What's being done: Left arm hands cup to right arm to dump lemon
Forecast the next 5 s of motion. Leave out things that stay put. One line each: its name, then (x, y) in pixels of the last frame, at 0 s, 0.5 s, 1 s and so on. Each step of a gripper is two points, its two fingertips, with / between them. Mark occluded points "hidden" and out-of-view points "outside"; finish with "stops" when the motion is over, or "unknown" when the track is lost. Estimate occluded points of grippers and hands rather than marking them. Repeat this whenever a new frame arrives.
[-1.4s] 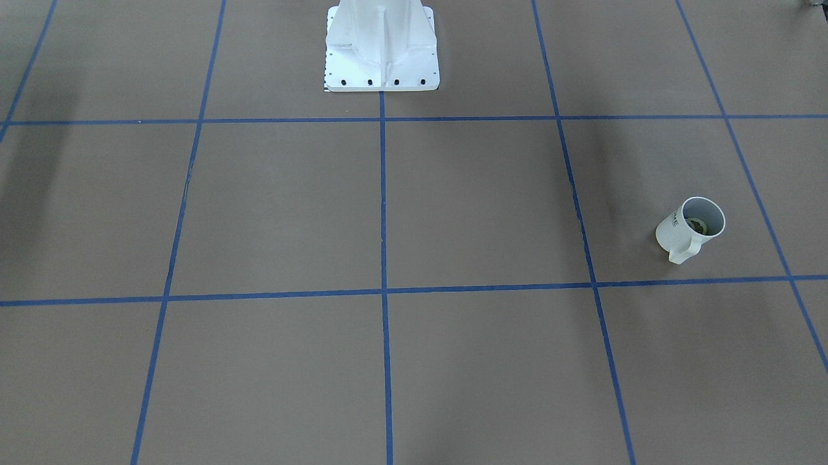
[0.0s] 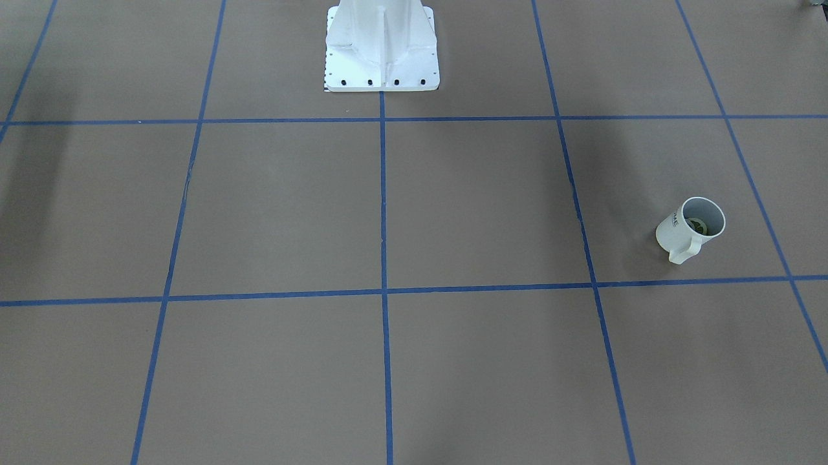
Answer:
white mug: (690, 229) (690, 229) (690, 229) (690, 229) (690, 229) (690, 229) (686, 228) (675, 231) (654, 237) (633, 244) (590, 248)
yellow-green lemon slice: (697, 226) (697, 226) (697, 226) (697, 226) (697, 226) (697, 226) (694, 224) (682, 226) (659, 230) (637, 235) (593, 238)
robot's left gripper: outside (810, 208)/(764, 207) (755, 210)/(712, 209) (748, 214)/(705, 214) (742, 220)/(700, 219) (730, 223)/(700, 223) (715, 224)/(703, 224) (716, 221)/(715, 221) (724, 224)/(722, 225) (681, 225)/(679, 226) (590, 226)/(589, 227)
robot's right gripper: outside outside outside outside outside outside outside outside outside outside (116, 218)/(56, 245)

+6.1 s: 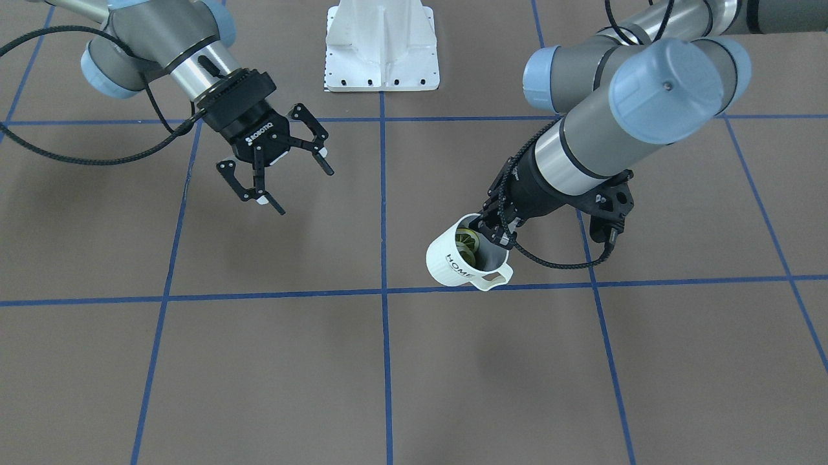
white mug: (467, 254) (423, 240) (379, 226) (364, 218) (360, 211) (356, 205) (352, 197) (347, 187) (343, 180) stops
yellow-green lemon slice: (467, 245) (423, 233) (378, 222) (363, 214) (358, 208) (354, 201) (349, 193) (345, 183) (341, 176) stops
robot's left gripper: (474, 225)/(474, 227) (415, 209)/(415, 211) (379, 196)/(378, 198) (378, 193)/(377, 195) (375, 188)/(374, 190) (368, 180)/(367, 182) (364, 171)/(363, 173) (359, 160)/(358, 162) (355, 155)/(354, 156) (353, 150)/(352, 152) (352, 148)/(351, 150)
robot's right gripper: (331, 174)/(286, 211) (368, 153)/(325, 189) (372, 150)/(329, 186) (362, 158)/(319, 193) stops

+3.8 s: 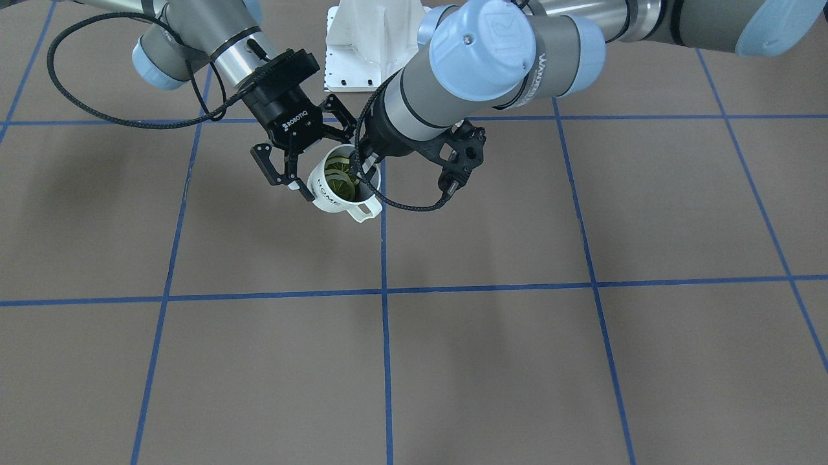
white mug: (344, 181) (342, 179) (340, 176) (334, 176) (308, 184) (282, 192) hidden hidden hidden hidden hidden
yellow-green lemon slice: (342, 177) (340, 175) (338, 172) (332, 172) (306, 181) (280, 190) hidden hidden hidden hidden hidden
robot's left gripper: (356, 157)/(355, 159) (353, 151)/(352, 152) (353, 150)/(352, 152) (356, 134)/(347, 148) (378, 116)/(349, 160) (404, 145)/(373, 188) (460, 182)/(424, 211) (498, 203)/(460, 228) (514, 211)/(475, 234) stops
robot's right gripper: (359, 163)/(316, 198) (360, 163)/(316, 197) (361, 163)/(319, 197) (360, 166)/(319, 198) (355, 168)/(314, 199) (311, 183)/(266, 212) (206, 220)/(144, 240) (52, 231)/outside outside outside outside

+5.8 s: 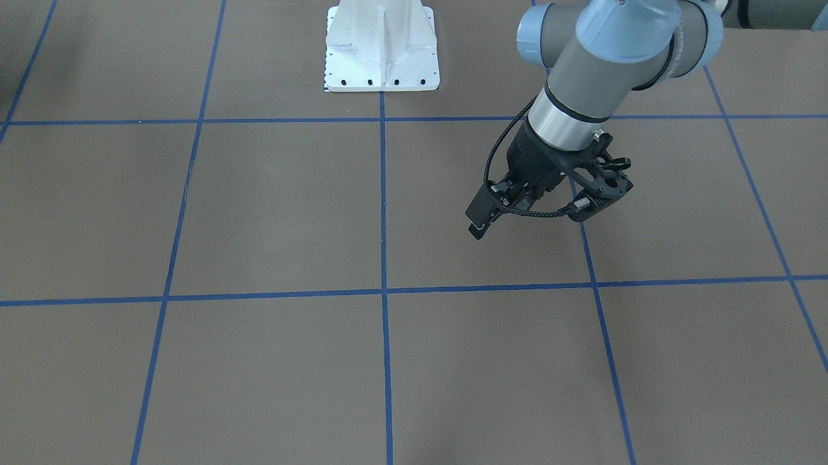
robot's left gripper: (517, 214)/(476, 234) (520, 215)/(478, 235) (522, 218)/(480, 238) (522, 220)/(478, 238) (521, 221)/(476, 238) (522, 224)/(477, 241) (527, 232)/(479, 248) stops

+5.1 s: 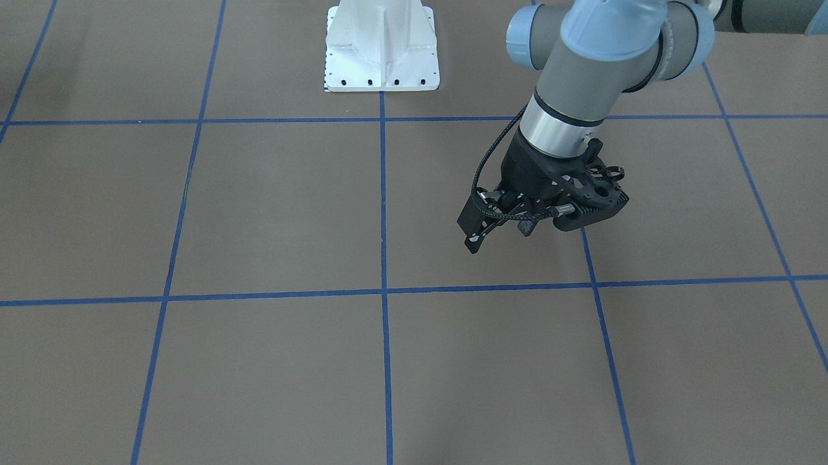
robot's right gripper: outside outside outside outside outside outside outside outside outside outside (60, 286)/outside

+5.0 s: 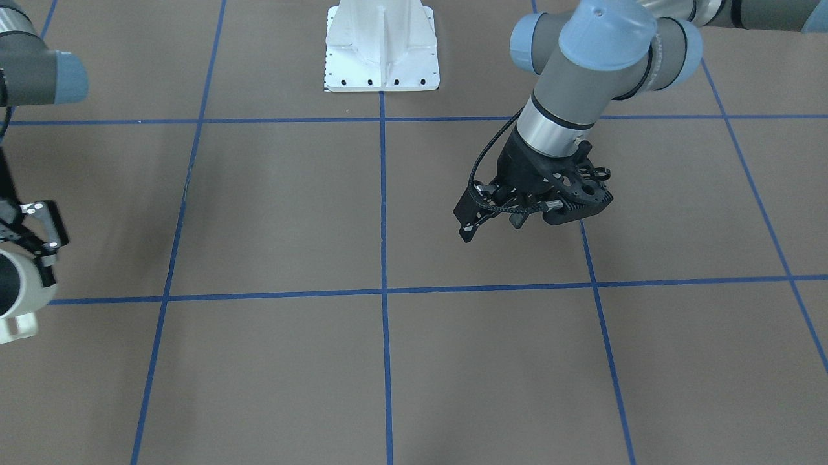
white mug: (17, 289) (129, 259) (241, 228) (282, 217) (296, 214) stops
robot's left gripper: (512, 226)/(465, 237) (500, 216)/(455, 229) (474, 204)/(426, 215) (426, 188)/(373, 197) (380, 192)/(324, 200) (361, 206)/(311, 214) (347, 202)/(304, 208) (341, 206)/(309, 210) (335, 211)/(313, 214) (332, 211)/(316, 213) (325, 211)/(322, 212)
robot's right gripper: (45, 289)/outside (227, 250)/(167, 260) (289, 227)/(234, 236) (314, 220)/(261, 229) stops

